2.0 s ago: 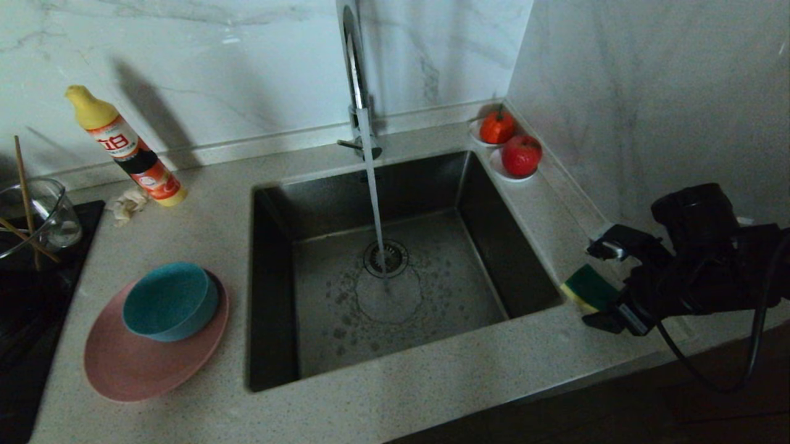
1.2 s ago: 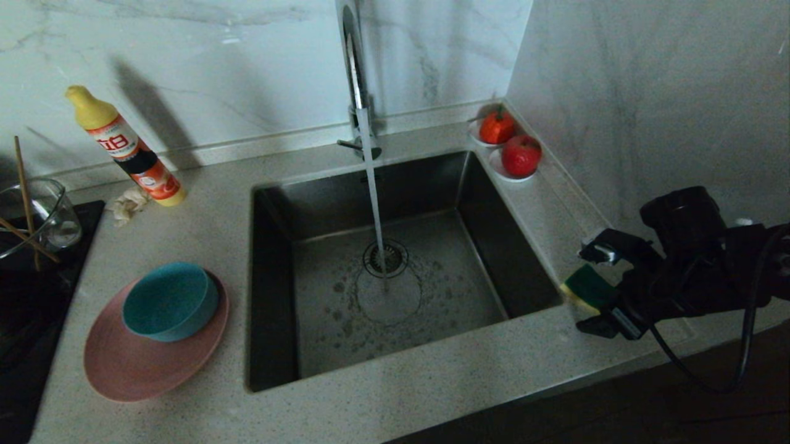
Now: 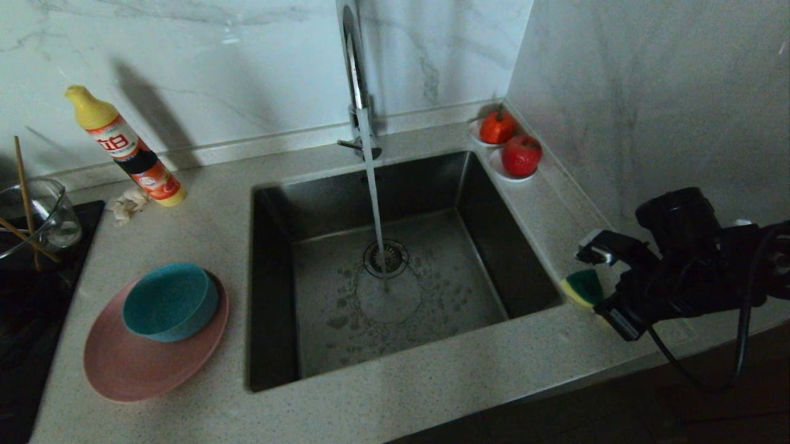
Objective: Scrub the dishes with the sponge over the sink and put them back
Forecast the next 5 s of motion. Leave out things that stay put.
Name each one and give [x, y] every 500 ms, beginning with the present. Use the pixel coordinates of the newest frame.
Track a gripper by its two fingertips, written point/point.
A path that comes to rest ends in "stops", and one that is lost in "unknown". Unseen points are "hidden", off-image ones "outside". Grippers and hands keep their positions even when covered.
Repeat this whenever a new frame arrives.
yellow and green sponge: [589, 295] [595, 282] [599, 259] [597, 260] [588, 292] [581, 313] [576, 322] [578, 321] [571, 310] [557, 312] [547, 312]
robot's left gripper: outside outside outside outside outside outside outside outside outside [64, 267]/[128, 259] [88, 294]/[159, 274]
robot's right gripper: [599, 310]/[600, 309] [605, 298]/[606, 297] [604, 273]/[606, 272] [600, 272]/[601, 271] [593, 314]/[595, 312] [586, 336]/[587, 335] [583, 343]/[585, 342] [584, 339]/[585, 338] [578, 333]/[580, 331] [564, 333]/[565, 332] [550, 334]/[552, 333]

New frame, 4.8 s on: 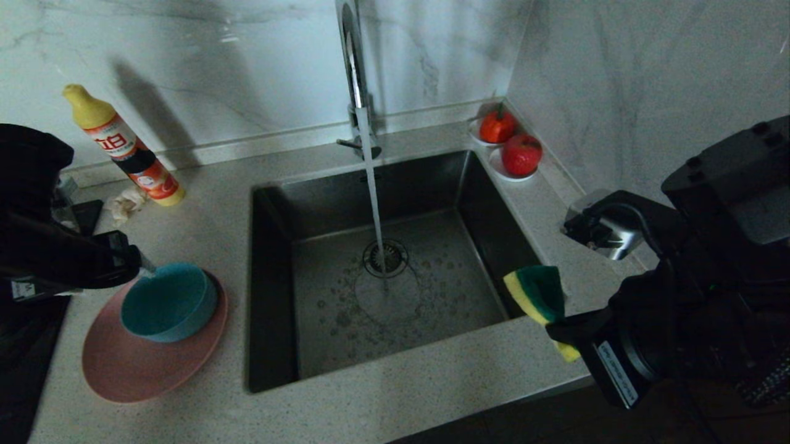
yellow and green sponge: [547, 312] [548, 311] [550, 310] [554, 312] [557, 313] [559, 314] [560, 315] [562, 317] [561, 317] [565, 317] [568, 323]
teal bowl: [170, 302] [164, 300] [158, 297] [158, 290] [159, 286] [159, 287] [159, 287] [159, 287] [156, 285] [163, 264] [176, 238]
pink plate: [157, 334] [156, 333] [156, 332] [158, 326] [159, 322] [159, 322] [159, 322] [159, 322] [160, 321] [173, 290] [179, 280]
robot's left gripper: [82, 287]/[151, 269] [96, 292]/[167, 270] [104, 298]/[175, 272] [106, 297]/[175, 266] [107, 296]/[173, 260] [114, 313]/[175, 270] [109, 307]/[170, 262] [118, 316]/[177, 270] [132, 309]/[170, 280] [147, 288]/[150, 285] [139, 247]/[143, 244]
robot's right gripper: [554, 332]/[556, 331] [551, 333]/[553, 332] [558, 329]/[560, 328] [564, 331]/[566, 330] [567, 334]/[569, 332] [567, 334]/[569, 333] [569, 337]/[571, 336] [571, 337]/[573, 336] [571, 336]/[573, 335] [574, 336]/[576, 335] [581, 345]/[583, 344]

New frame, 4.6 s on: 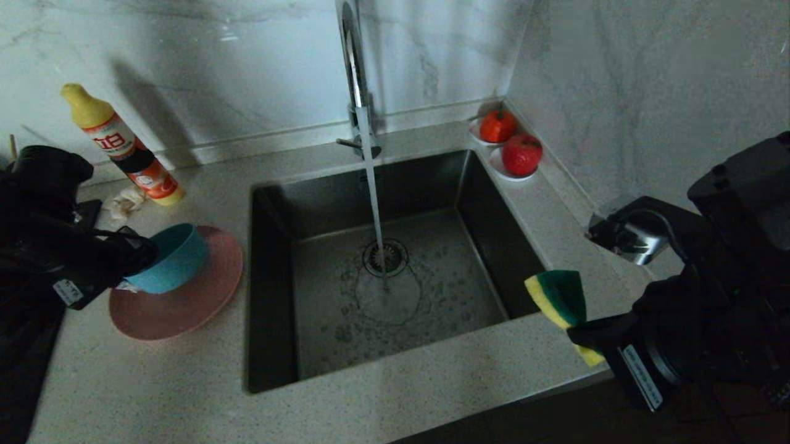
yellow and green sponge: [565, 317] [569, 325] [572, 332] [575, 339] [571, 340] [569, 342] [567, 345] [569, 343] [570, 342] [573, 341] [578, 343]
teal bowl: [164, 259] [178, 233] [193, 206] [214, 179] [296, 195] [325, 204] [348, 210] [356, 215] [360, 218] [354, 221] [334, 212]
robot's left gripper: [147, 282]/[150, 280] [136, 244]/[139, 242] [150, 225]/[153, 224] [200, 186]/[203, 185] [272, 200]/[275, 199] [300, 210]/[303, 209] [321, 216]/[324, 215] [332, 221]/[335, 220] [336, 224]/[339, 223] [334, 224]/[337, 223] [308, 218]/[311, 217]
robot's right gripper: [576, 336]/[577, 335] [582, 348]/[584, 346] [582, 356]/[583, 355] [583, 361]/[584, 360] [579, 362]/[580, 361] [577, 364]/[578, 362] [574, 367]/[575, 366] [577, 364]/[578, 363] [578, 363]/[579, 362] [578, 362]/[579, 361] [585, 364]/[586, 363]

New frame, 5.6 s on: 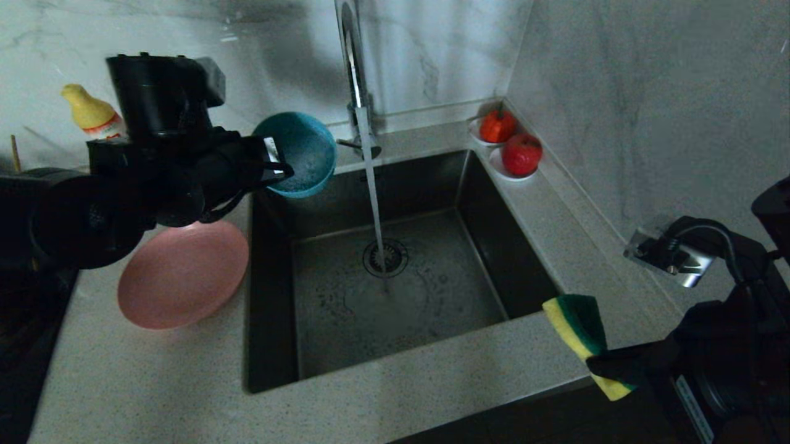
yellow and green sponge: [589, 345] [583, 343] [580, 343] [578, 342] [579, 341] [583, 342] [595, 353] [615, 360] [649, 355] [651, 358] [531, 385]
teal bowl: [293, 155] [271, 109] [258, 76] [235, 44] [211, 21] [199, 18] [220, 70] [248, 121] [293, 170] [338, 213] [380, 223]
robot's left gripper: [262, 149]/[266, 149] [237, 94]/[241, 94] [223, 60]/[227, 61] [197, 33]/[202, 33] outside outside [181, 25]/[187, 25] [223, 128]/[227, 130] [263, 180]/[267, 182] [315, 182]/[319, 184] [353, 188]/[357, 189]
robot's right gripper: [595, 367]/[596, 366] [590, 364]/[591, 363] [586, 364]/[588, 363] [586, 363]/[587, 362] [585, 362]/[586, 361] [587, 361]/[588, 360] [594, 366]/[595, 365] [619, 385]/[620, 384] [762, 392]/[759, 390] [676, 420]/[674, 418] outside

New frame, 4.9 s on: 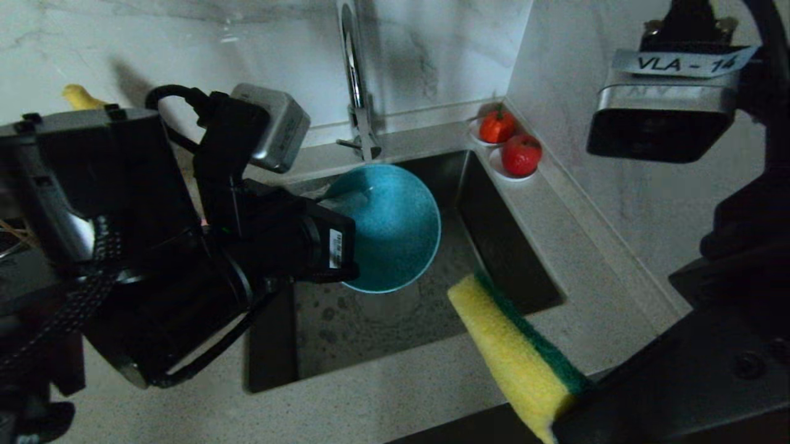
yellow and green sponge: [541, 385] [471, 387] [427, 363] [433, 295] [435, 255] [431, 227] [419, 236] [407, 244] [409, 234] [427, 207] [431, 203]
teal bowl: [378, 228] [396, 194] [405, 203] [398, 222] [399, 213] [399, 221] [398, 213] [398, 204] [396, 205] [394, 215] [396, 223]
robot's left gripper: [350, 192]/[354, 193] [360, 167]/[365, 168] [366, 168]/[371, 169] [358, 184]/[363, 185] [358, 172]/[363, 173] [358, 180]/[363, 182] [360, 181]/[365, 182] [355, 159]/[361, 160] [353, 166]/[358, 168] [352, 171]/[357, 172] [351, 184]/[357, 186]
robot's right gripper: outside outside [426, 393]/[428, 392] [434, 317]/[436, 318] [432, 279]/[433, 280] [426, 240]/[427, 241] [428, 219]/[429, 220] [409, 262]/[410, 263] [396, 250]/[398, 251] [422, 213]/[423, 214] [431, 193]/[432, 194]

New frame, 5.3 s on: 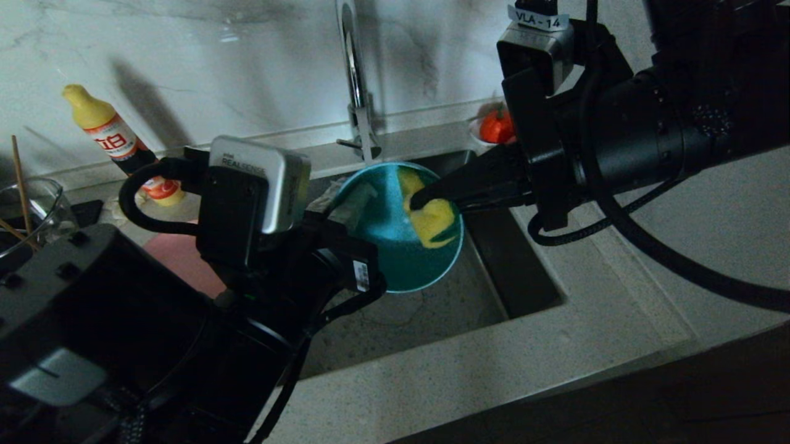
yellow and green sponge: [428, 207] [401, 230] [416, 260] [443, 206] [483, 182] [566, 165] [633, 127] [634, 152] [634, 177] [641, 184] [637, 191]
teal bowl: [397, 227] [397, 223] [397, 205] [392, 208] [392, 214] [383, 230] [349, 284] [335, 294] [336, 273] [346, 254] [358, 243]
robot's left gripper: [356, 186]/[361, 188] [358, 183]/[363, 184] [353, 164]/[359, 166] [351, 169]/[357, 170] [349, 177]/[354, 178] [349, 192]/[353, 194] [318, 253]/[322, 254] [305, 280]/[309, 281] [308, 266]/[311, 266] [319, 251]/[322, 251] [334, 238]/[337, 237]
robot's right gripper: [414, 204]/[415, 205] [388, 240]/[390, 241] [413, 279]/[414, 280] [436, 213]/[437, 214] [475, 180]/[476, 181] [570, 179]/[569, 181] [628, 137]/[627, 139] [625, 177]/[625, 179] [628, 193]/[628, 195] [642, 194]/[642, 196] [629, 211]/[629, 212]

